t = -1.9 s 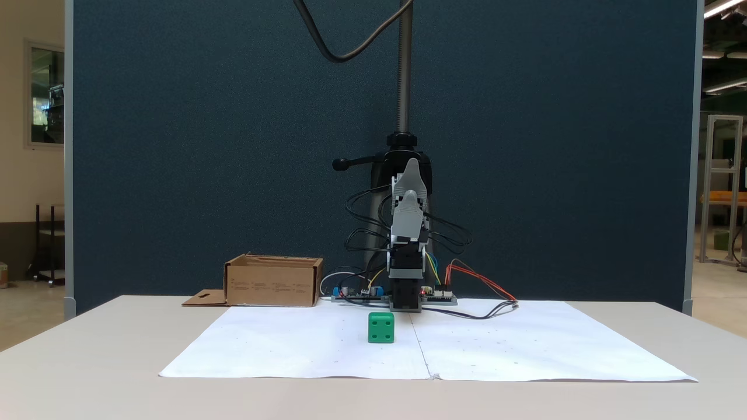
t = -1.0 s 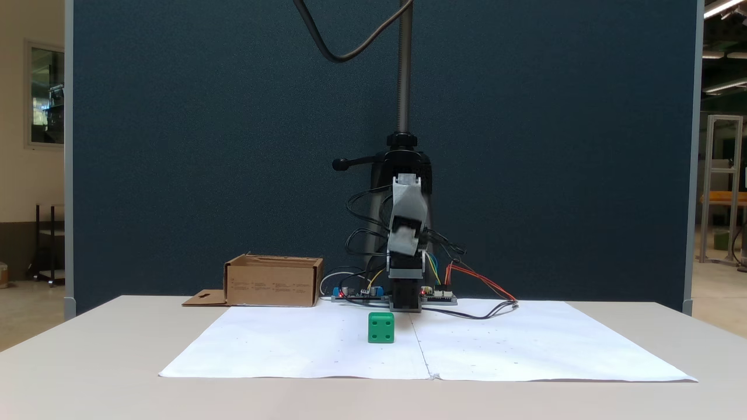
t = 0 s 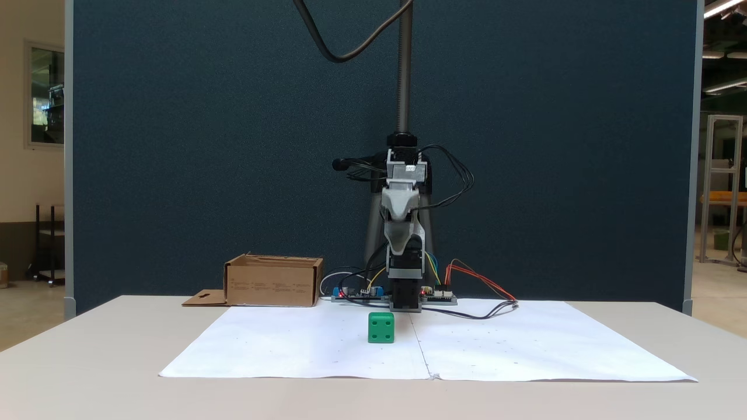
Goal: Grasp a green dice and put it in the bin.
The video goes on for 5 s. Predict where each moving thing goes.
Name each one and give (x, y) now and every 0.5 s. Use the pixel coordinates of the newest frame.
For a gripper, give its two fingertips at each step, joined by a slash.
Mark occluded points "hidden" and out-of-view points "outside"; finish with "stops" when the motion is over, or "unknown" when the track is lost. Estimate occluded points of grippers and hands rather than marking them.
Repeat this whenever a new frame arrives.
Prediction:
grey robot gripper: (398, 218)/(397, 253) (391, 235)/(392, 258) (384, 252)/(387, 263) (378, 268)/(382, 270) (380, 275)/(384, 276) (382, 286)/(386, 285) (381, 299)/(385, 298) (382, 306)/(387, 304) (382, 316)/(387, 312) (380, 326)/(385, 321) (378, 337)/(384, 331)

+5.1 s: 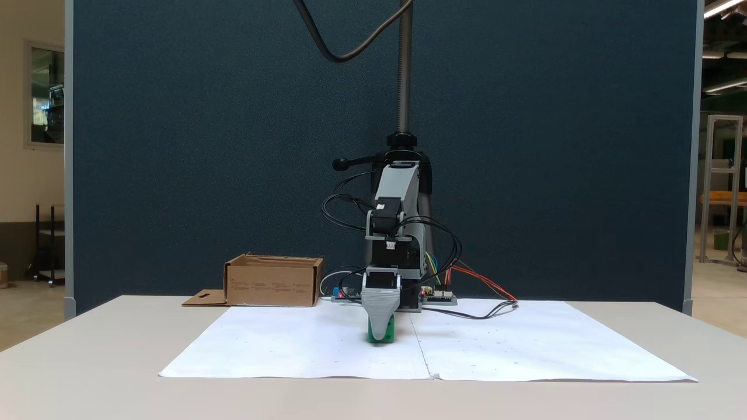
green dice: (382, 327) (382, 327) (381, 326) (379, 272) (346, 235) (299, 231) (277, 240) hidden hidden hidden hidden
grey robot gripper: (378, 339)/(384, 333) (377, 339)/(383, 333) (377, 341)/(382, 334) (371, 286)/(378, 283) (330, 245)/(347, 246) (280, 239)/(307, 240) (260, 246)/(287, 250) (258, 251)/(295, 259) (254, 220)/(291, 238) (326, 190)/(349, 222) (412, 178)/(415, 222)

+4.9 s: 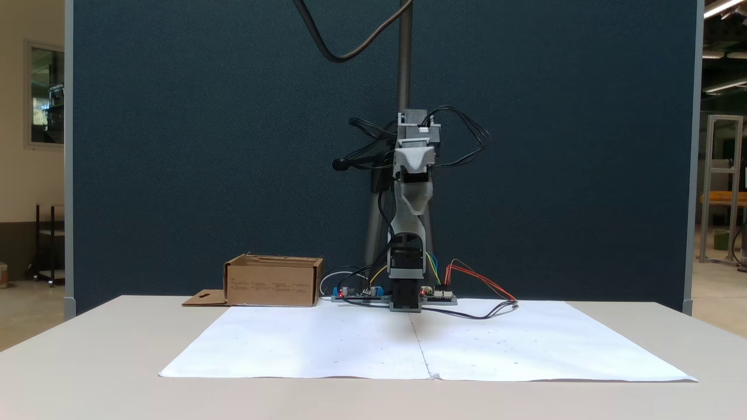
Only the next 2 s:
grey robot gripper: (414, 169)/(417, 213) (405, 215)/(407, 258) (400, 270)/(403, 310) (403, 262)/(404, 308) (404, 258)/(405, 307)

